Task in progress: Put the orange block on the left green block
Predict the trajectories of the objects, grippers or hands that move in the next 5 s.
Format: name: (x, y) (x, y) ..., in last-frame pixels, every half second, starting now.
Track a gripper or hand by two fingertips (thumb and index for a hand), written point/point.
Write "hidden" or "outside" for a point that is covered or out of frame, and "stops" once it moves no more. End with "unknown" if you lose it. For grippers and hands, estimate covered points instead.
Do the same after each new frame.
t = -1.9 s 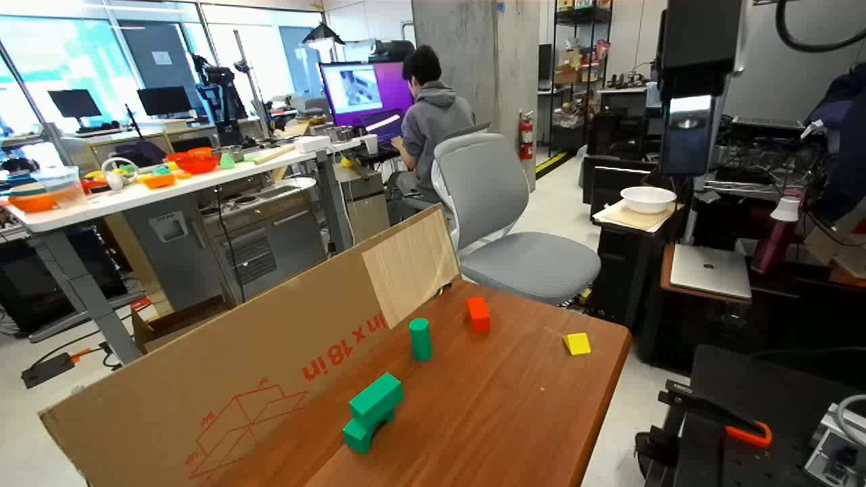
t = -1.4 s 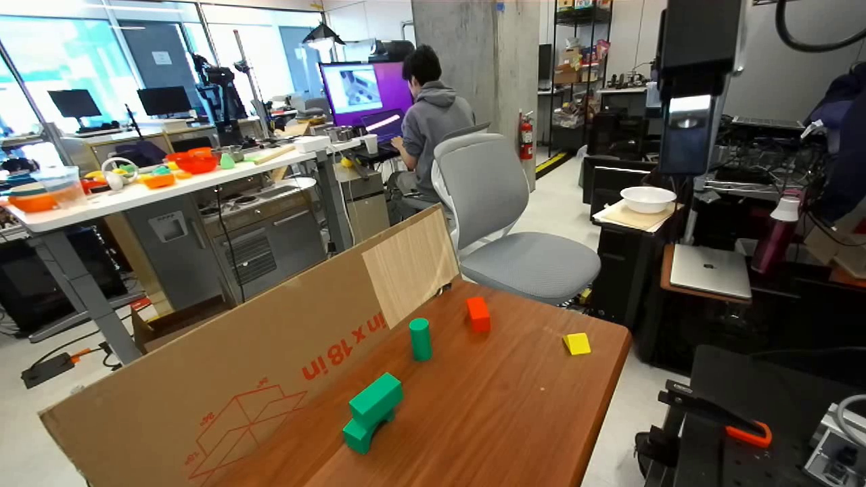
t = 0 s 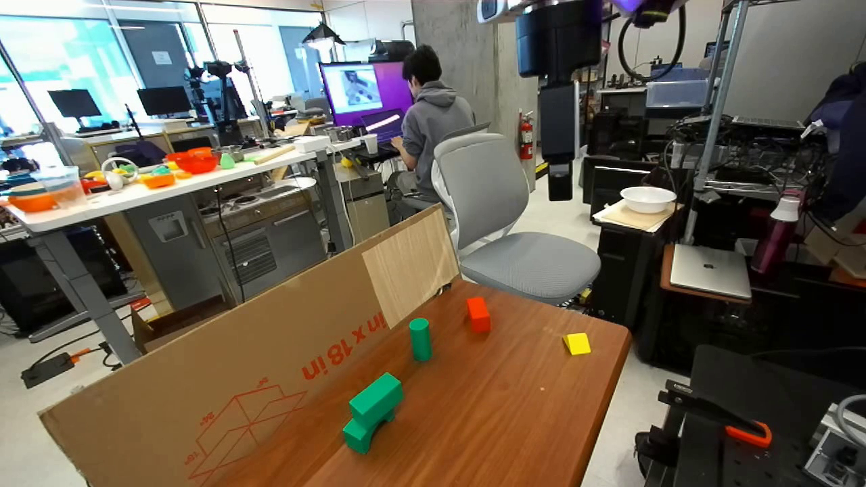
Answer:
human hand: outside (863, 253)/(861, 266) (861, 276)/(861, 297) (861, 299)/(862, 322) (861, 313)/(862, 338) (862, 323)/(862, 348) (857, 335)/(862, 361) (860, 351)/(862, 379) (861, 336)/(862, 363) (862, 313)/(862, 339) (863, 294)/(862, 318)
gripper: (565, 176)/(563, 198) (526, 175)/(515, 197) (503, 192)/(488, 216) (491, 217)/(476, 242) (491, 241)/(482, 269) (477, 257)/(480, 286) (463, 266)/(477, 291) (479, 280)/(494, 306) (481, 291)/(493, 318) (479, 298)/(486, 319) (471, 291)/(476, 311)

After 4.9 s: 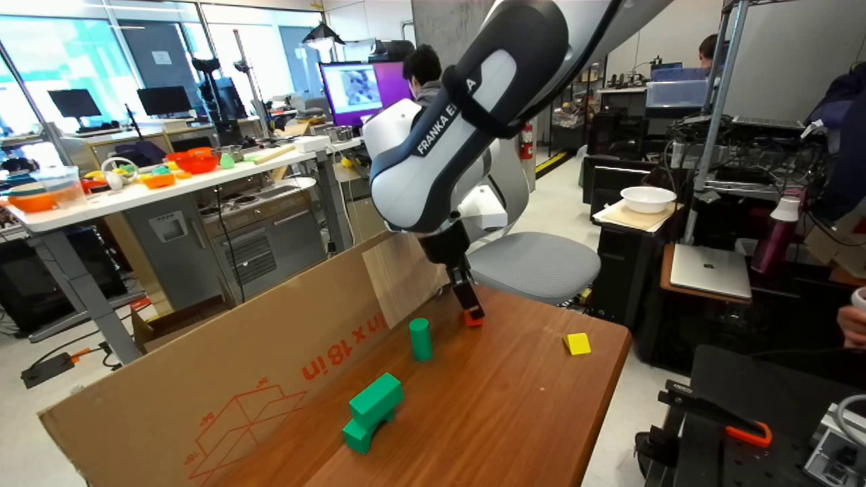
orange block: (471, 310) (438, 279) (405, 248) (379, 298) (384, 343) (390, 375) (386, 383) (377, 379) (375, 375) (371, 376) (368, 380)
gripper: (474, 295)/(480, 315) (449, 236)/(440, 254) (426, 237)/(395, 255) (403, 288)/(361, 310) (406, 334)/(363, 365) (414, 359)/(373, 391) (412, 367)/(372, 402) (402, 359)/(362, 395) (397, 356)/(360, 391) (391, 354)/(357, 389) (387, 361)/(353, 399)

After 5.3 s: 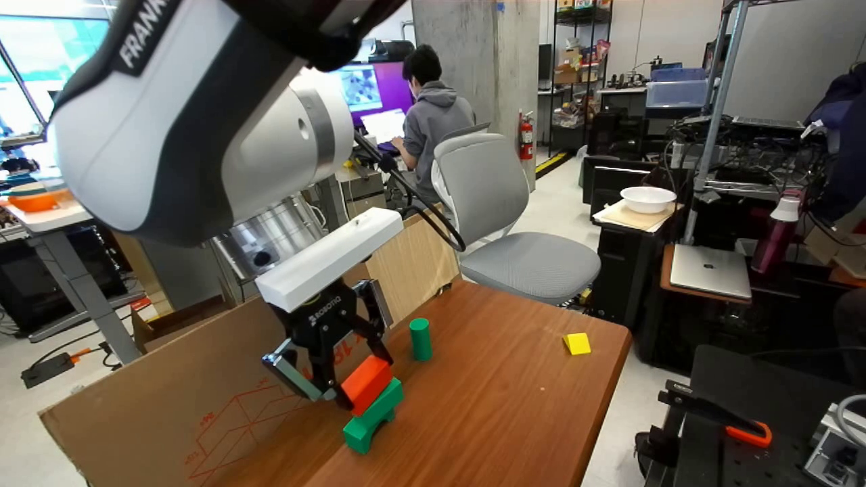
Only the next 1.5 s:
gripper: (387, 363)/(352, 402) (393, 351)/(347, 402) (382, 332)/(331, 386) (377, 262)/(312, 310)

